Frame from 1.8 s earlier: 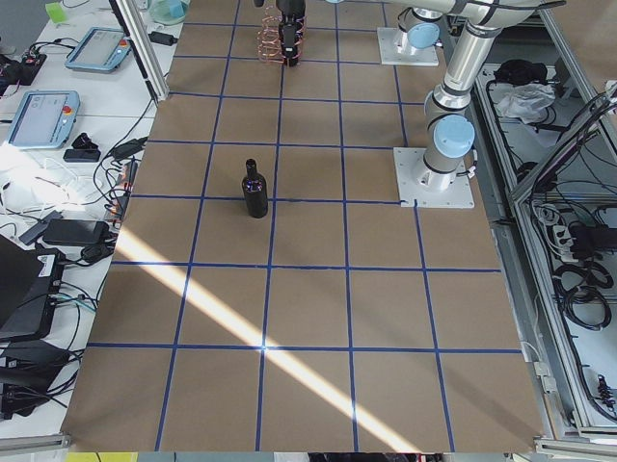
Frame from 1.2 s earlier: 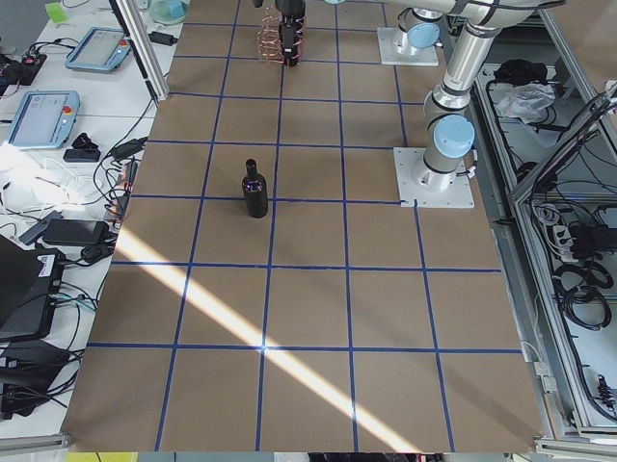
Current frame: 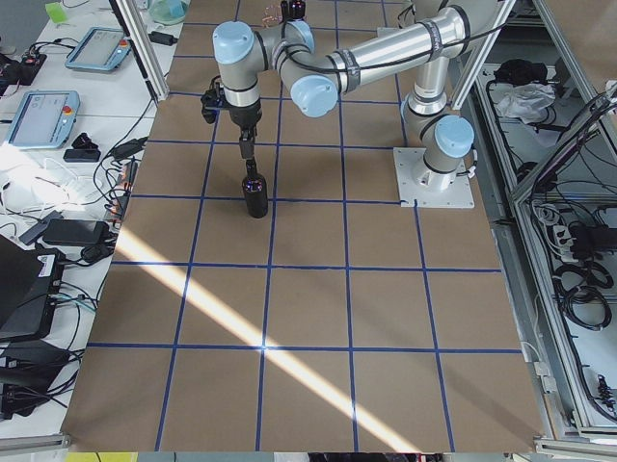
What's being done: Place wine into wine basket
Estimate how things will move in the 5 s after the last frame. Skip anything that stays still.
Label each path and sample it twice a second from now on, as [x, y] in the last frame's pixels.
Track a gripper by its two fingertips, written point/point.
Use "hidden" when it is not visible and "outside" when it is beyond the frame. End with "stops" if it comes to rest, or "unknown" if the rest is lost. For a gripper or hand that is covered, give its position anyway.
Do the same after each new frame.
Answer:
dark wine bottle: [255, 192] [255, 192] [254, 191] [254, 187] [254, 183] [276, 145] [301, 103] [317, 87] [329, 80] stops
robot's left gripper: [253, 159]/[255, 134] [237, 178]/[240, 152] [246, 183]/[248, 158] [251, 178]/[252, 165] [251, 165]/[252, 157] [271, 121]/[271, 113] [300, 80]/[298, 73] [326, 60]/[323, 55] [333, 56]/[330, 51] stops

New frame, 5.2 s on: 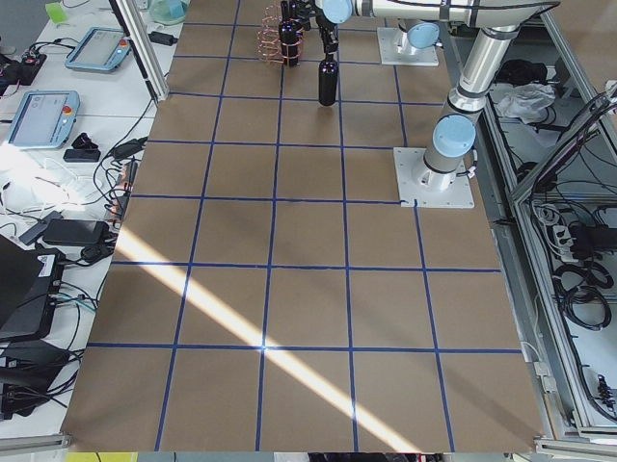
dark wine bottle: [329, 80] [328, 84] [328, 85] [328, 85] [328, 85] [328, 85] [328, 85] [327, 85] [326, 84] [325, 84] [320, 67]
robot's left gripper: [330, 58]/[327, 52] [329, 62]/[325, 54] [319, 56]/[310, 39] [290, 49]/[287, 29] [271, 52]/[274, 30] [271, 55]/[273, 33] [275, 54]/[277, 33] [277, 56]/[279, 35] [281, 59]/[282, 39] [281, 63]/[284, 43] [278, 65]/[282, 45]
robot's right gripper: outside outside outside [309, 2]/outside [324, 26]/[328, 11] [326, 53]/[330, 37] [329, 60]/[332, 43] [329, 64]/[332, 48] [329, 66]/[331, 57] [331, 66]/[333, 60] [325, 51]/[327, 46]

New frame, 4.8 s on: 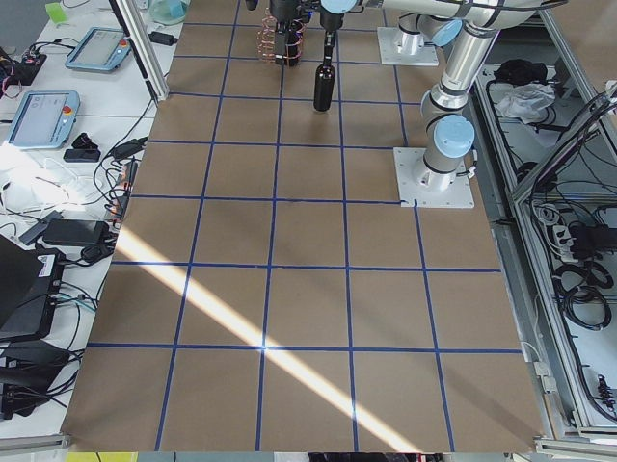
dark wine bottle: [325, 84] [316, 49] [306, 15] [302, 10] [299, 11] [296, 13] [296, 16] [295, 22] stops
robot's right gripper: [330, 63]/[331, 58] [320, 28]/[321, 23] outside outside outside outside outside outside outside outside outside

